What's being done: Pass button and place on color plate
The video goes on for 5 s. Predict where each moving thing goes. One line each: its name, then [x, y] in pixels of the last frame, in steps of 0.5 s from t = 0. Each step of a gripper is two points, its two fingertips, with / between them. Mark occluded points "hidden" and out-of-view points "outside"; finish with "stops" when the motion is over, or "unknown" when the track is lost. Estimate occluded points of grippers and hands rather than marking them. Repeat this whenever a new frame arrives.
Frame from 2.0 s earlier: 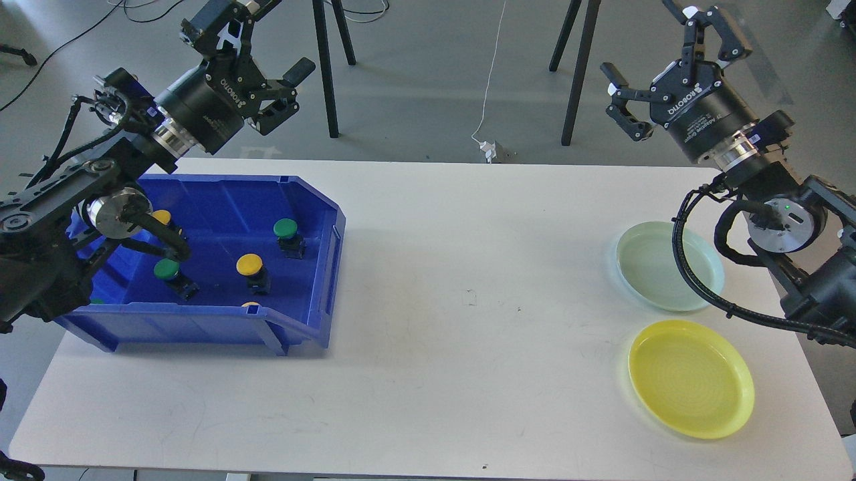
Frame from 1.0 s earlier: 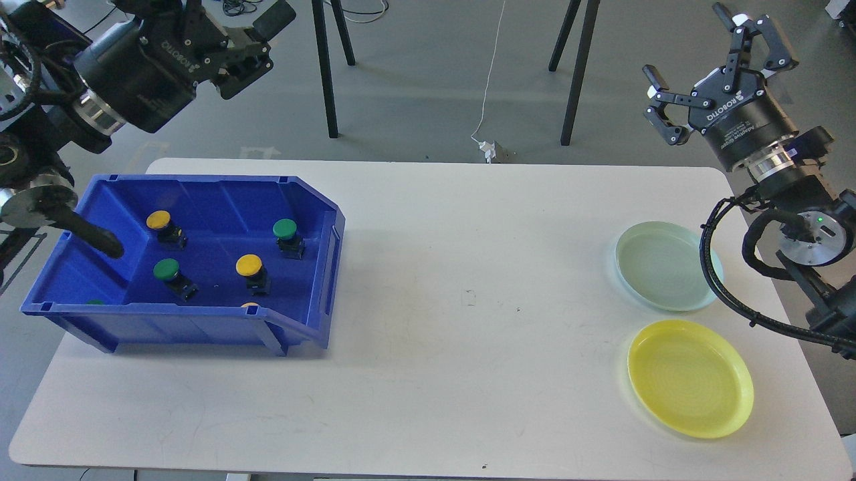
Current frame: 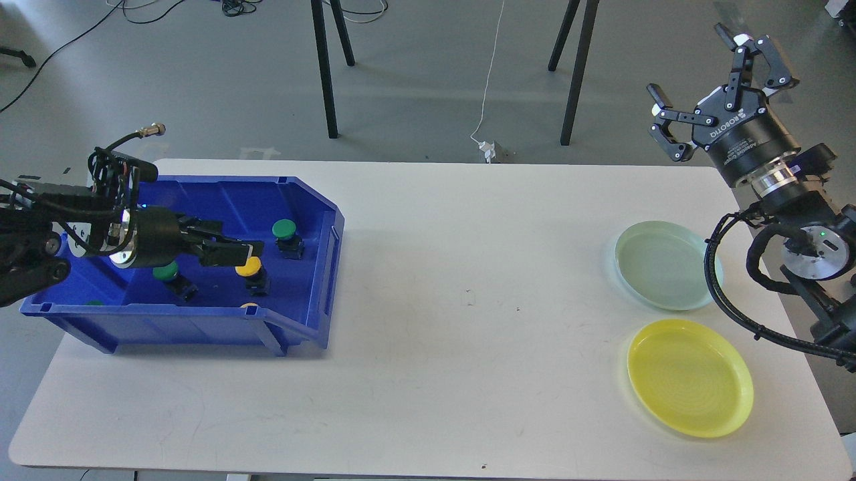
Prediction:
yellow push button: [253, 274] [253, 274] [253, 274] [253, 274] [253, 274] [246, 264] [308, 174] [448, 149] [483, 151] stops
robot's left gripper: [253, 250]/[214, 233] [255, 267]/[215, 251] [263, 272]/[224, 257] [262, 273]/[233, 262] [258, 275]/[240, 268] [249, 264]/[244, 262] [268, 161]/[264, 163] [466, 141]/[465, 146] [471, 146]/[470, 152] stops
robot's right gripper: [717, 29]/[654, 83] [724, 42]/[661, 95] [722, 49]/[661, 101] [726, 55]/[665, 107] [726, 64]/[666, 115] [735, 63]/[674, 114] [751, 60]/[691, 114] [662, 157]/[618, 215] [573, 132]/[537, 194] [541, 116]/[505, 173] [506, 136]/[488, 171]

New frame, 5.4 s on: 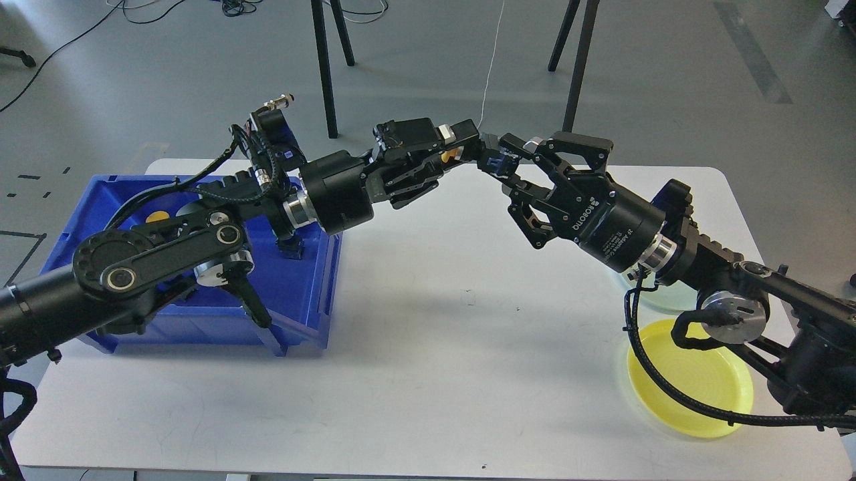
yellow push button: [484, 152] [522, 152] [606, 226] [709, 362] [724, 383] [716, 386] stops
robot's left gripper: [470, 148]/[469, 154] [465, 127]/[460, 164] [451, 112]/[450, 161] [436, 103]/[437, 154] [383, 84]/[382, 130] [231, 155]/[197, 160] [166, 243]/[119, 234] [183, 262]/[137, 252] [177, 272]/[130, 262] [177, 273]/[143, 266] [165, 274]/[159, 273]
robot's right gripper: [497, 146]/[493, 154] [500, 152]/[498, 155] [639, 204]/[637, 207] [735, 375]/[732, 376] [765, 385]/[705, 413] [760, 212]/[690, 246] [730, 89]/[662, 140] [731, 108]/[664, 158] [730, 114]/[663, 163] [730, 124]/[664, 172] [730, 126]/[665, 174]

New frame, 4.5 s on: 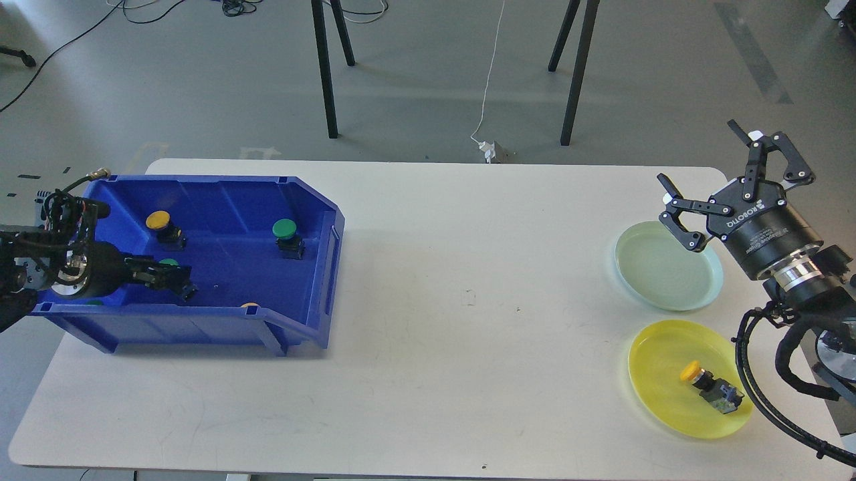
green push button: [175, 279] [184, 264] [219, 209] [333, 175] [447, 142] [467, 142] [468, 145] [470, 147] [471, 148] [466, 152] [676, 190]
robot's left gripper: [176, 273]/[144, 266] [164, 275]/[159, 274] [192, 180]/[186, 179] [407, 103]/[404, 108] [438, 133]/[434, 137] [444, 140]/[440, 143] [445, 143]/[441, 146] [449, 144]/[444, 146] [449, 144]/[444, 147] [448, 132]/[427, 149] [448, 131]/[427, 148]
robot's right gripper: [730, 124]/[664, 172] [731, 126]/[665, 174] [744, 128]/[677, 175] [691, 175]/[654, 237] [612, 133]/[578, 201] [542, 114]/[516, 183] [504, 108]/[483, 176] [486, 125]/[474, 166] [482, 142]/[479, 154] [473, 146]/[472, 150] [687, 187]/[685, 190]

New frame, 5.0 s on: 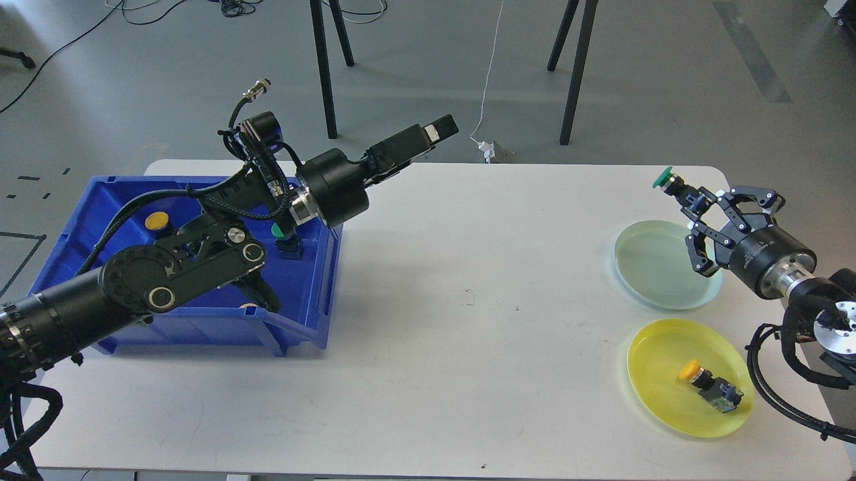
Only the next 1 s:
green push button: [681, 191] [713, 260] [691, 273]
robot's left gripper: [448, 131]/[427, 148] [447, 129]/[427, 147] [434, 109]/[419, 136]
robot's right gripper: [690, 191]/[688, 193] [736, 256]/[719, 280] [727, 205]/[690, 251]

